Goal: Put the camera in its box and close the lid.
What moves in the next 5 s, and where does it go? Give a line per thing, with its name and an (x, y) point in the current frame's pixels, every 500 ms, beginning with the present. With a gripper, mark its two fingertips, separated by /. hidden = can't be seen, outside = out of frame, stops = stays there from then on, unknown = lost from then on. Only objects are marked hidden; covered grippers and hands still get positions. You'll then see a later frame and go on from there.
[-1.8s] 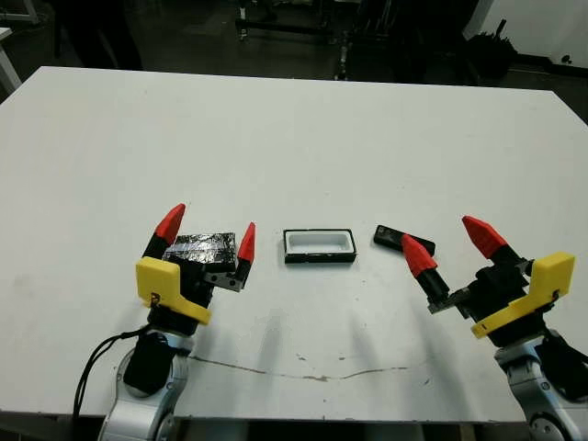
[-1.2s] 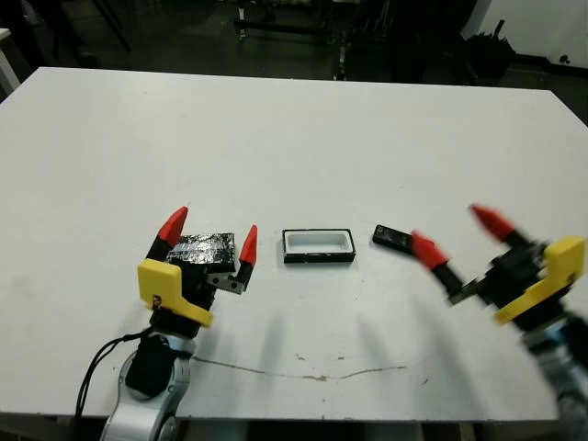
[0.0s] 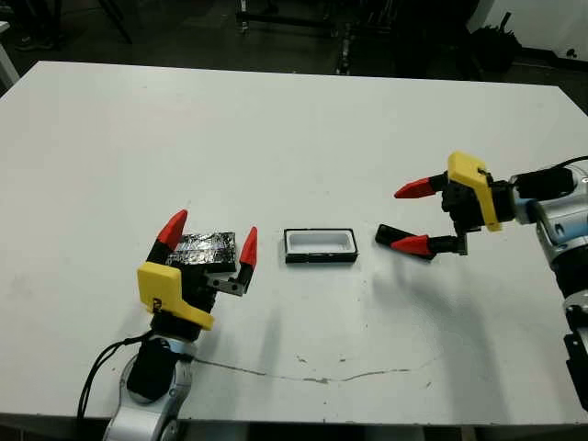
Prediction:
small black camera: (405, 242) (405, 242) (405, 242) (405, 242) (404, 242) (404, 240) (406, 239) (402, 219) (340, 204) (317, 216) (309, 232)
right gripper: (390, 245)/(394, 196) (390, 260)/(391, 209) (392, 269)/(392, 218) (394, 267)/(400, 219) (392, 255)/(404, 218) (391, 246)/(401, 223) (394, 245)/(399, 226) (389, 225)/(397, 208) (328, 210)/(336, 191) (305, 223)/(312, 203) (297, 240)/(304, 220)

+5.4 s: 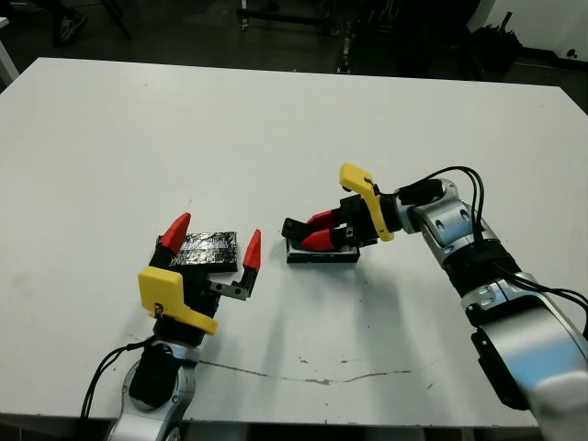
small black camera: (312, 235) (324, 236) (327, 238) (324, 241) stops
left gripper: (189, 213)/(258, 230) (188, 214)/(257, 231) (187, 214)/(257, 230) (187, 214)/(256, 230) (187, 215)/(256, 231) (187, 215)/(256, 231) (164, 155)/(234, 198) (176, 161)/(220, 213) (199, 186)/(210, 242) (210, 207)/(200, 265) (204, 219)/(193, 275)
right gripper: (300, 243)/(306, 223) (313, 244)/(317, 224) (320, 247)/(323, 225) (330, 252)/(331, 222) (334, 253)/(337, 209) (369, 262)/(369, 214) (393, 234)/(427, 198) (413, 238)/(444, 215) (433, 252)/(448, 241) (446, 261)/(453, 256) (449, 260)/(455, 255)

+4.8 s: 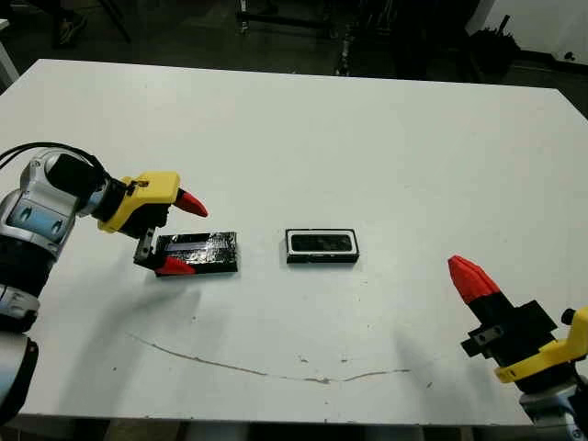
shiny black box lid: (195, 254) (195, 254) (197, 250) (212, 241) (236, 229) (257, 221) (266, 231) (275, 237) (287, 240) (302, 241) (313, 241)
left gripper: (207, 216)/(195, 272) (199, 224)/(190, 278) (197, 231)/(199, 272) (209, 226)/(217, 262) (231, 214)/(241, 249) (250, 207)/(262, 240) (260, 216)/(270, 250) (269, 223)/(277, 257) (282, 224)/(288, 260) (296, 225)/(302, 262) (308, 225)/(316, 262)

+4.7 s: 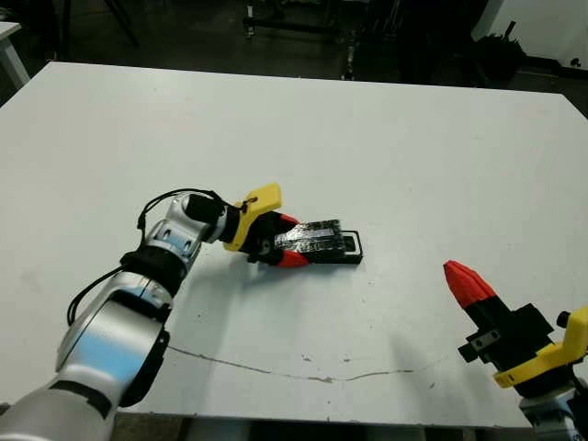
shiny black box lid: (308, 242) (317, 241) (325, 242) (330, 244) (335, 247) (335, 247) (333, 247) (328, 246) (322, 245) stops
left gripper: (302, 225)/(309, 263) (311, 226)/(321, 262) (320, 226)/(331, 263) (328, 228)/(337, 266) (335, 229)/(344, 268) (336, 229)/(345, 278) (325, 213)/(338, 264) (295, 173)/(319, 215) (266, 132)/(300, 166) (316, 185)/(337, 202) (280, 170)/(296, 182)

